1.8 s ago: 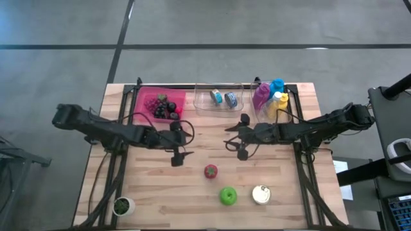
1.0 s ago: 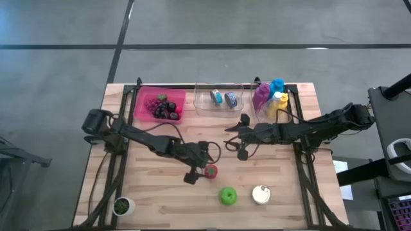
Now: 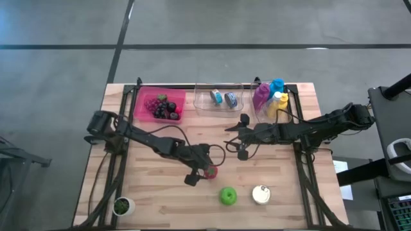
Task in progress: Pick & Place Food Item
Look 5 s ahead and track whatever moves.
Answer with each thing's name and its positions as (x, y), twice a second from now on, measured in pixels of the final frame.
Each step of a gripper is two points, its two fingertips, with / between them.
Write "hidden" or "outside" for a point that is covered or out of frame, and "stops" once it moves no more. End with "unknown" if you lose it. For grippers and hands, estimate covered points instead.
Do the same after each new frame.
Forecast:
red toy tomato: (211, 171) (211, 171) (211, 171) (211, 169) (209, 167) (201, 157) (187, 136) hidden hidden hidden hidden
robot's left gripper: (212, 165)/(207, 180) (213, 162)/(209, 178) (213, 162)/(210, 179) (214, 162)/(212, 178) (214, 163)/(211, 175) (204, 149)/(203, 163) (181, 126)/(187, 137) (163, 109)/(173, 114) (148, 106)/(161, 107) (138, 108)/(153, 107) (138, 107)/(154, 106)

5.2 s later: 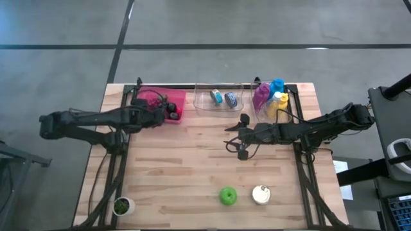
green apple: (228, 196) (228, 196) (228, 196) (228, 196) (228, 196) (227, 196) (227, 196) (226, 196) (223, 197) (218, 197) (214, 198)
robot's left gripper: (141, 106)/(157, 107) (153, 110)/(167, 116) (162, 113)/(172, 120) stops
robot's right gripper: (224, 141)/(225, 131) (224, 141)/(225, 131) (224, 141)/(225, 131) (241, 170)/(237, 161) (242, 184)/(238, 175) (245, 196)/(239, 188) (244, 201)/(236, 194) (245, 201)/(237, 195) (241, 204)/(233, 198) (229, 197)/(222, 190) (224, 194)/(217, 187)

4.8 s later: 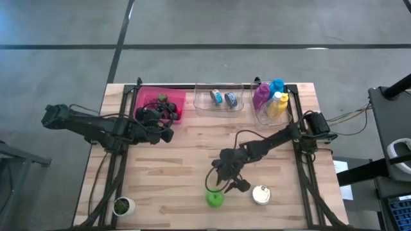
robot's left gripper: (163, 113)/(172, 120) (163, 113)/(171, 120) (163, 113)/(171, 120) (163, 113)/(171, 120) (163, 113)/(171, 120) (163, 113)/(171, 120) (168, 117)/(175, 125) (184, 136)/(185, 147) (202, 158)/(201, 170) (208, 174)/(205, 185) (212, 182)/(209, 193)
robot's right gripper: (224, 194)/(217, 187) (221, 195)/(214, 189) (218, 191)/(210, 185) (224, 193)/(217, 186) (219, 194)/(212, 187) (218, 193)/(210, 186) (219, 184)/(212, 175) (224, 162)/(221, 152) (231, 158)/(229, 147) stops

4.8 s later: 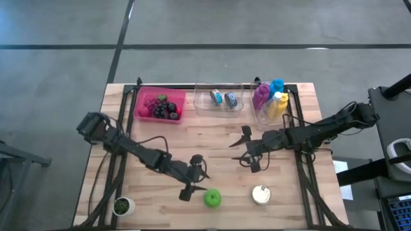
green apple: (212, 198) (212, 198) (212, 198) (212, 198) (212, 198) (212, 198) (213, 197) (213, 188) (200, 155) (184, 118) (174, 96)
robot's left gripper: (210, 179)/(207, 190) (215, 185)/(212, 196) (216, 191)/(212, 201) (215, 193)/(211, 202) (214, 195)/(212, 200) (213, 196)/(212, 199) (212, 197)/(212, 198) (213, 194)/(213, 194) (203, 158)/(203, 158) (180, 111)/(180, 111) (174, 93)/(174, 93)

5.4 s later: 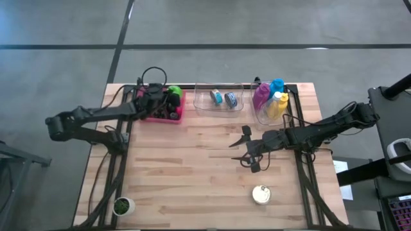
robot's left gripper: (172, 91)/(172, 91) (174, 93)/(174, 93) (175, 93)/(175, 93) (173, 93)/(176, 93) (181, 95)/(184, 96) (192, 122)/(192, 122) (192, 128)/(192, 129) stops
robot's right gripper: (231, 158)/(229, 147) (231, 158)/(229, 147) (231, 158)/(229, 147) (231, 158)/(229, 147) (232, 159)/(230, 148) (243, 166)/(240, 156) (258, 189)/(252, 180) (254, 194)/(248, 185) (252, 191)/(247, 182) (254, 190)/(248, 181) (251, 186)/(246, 178)

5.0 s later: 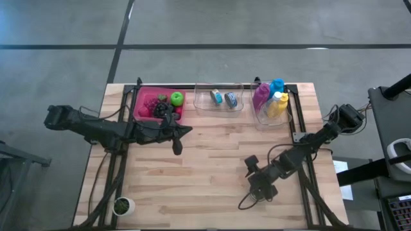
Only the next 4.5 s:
pull-tab tin can: (259, 192) (255, 188) (251, 183) (247, 180) (241, 176) (232, 169) (229, 166) stops
robot's right gripper: (251, 186)/(246, 178) (241, 172)/(238, 163) (238, 169)/(235, 160) (242, 179)/(238, 170) (236, 176)/(231, 167) (226, 166)/(222, 157) (225, 162)/(222, 153) (233, 161)/(230, 152) stops

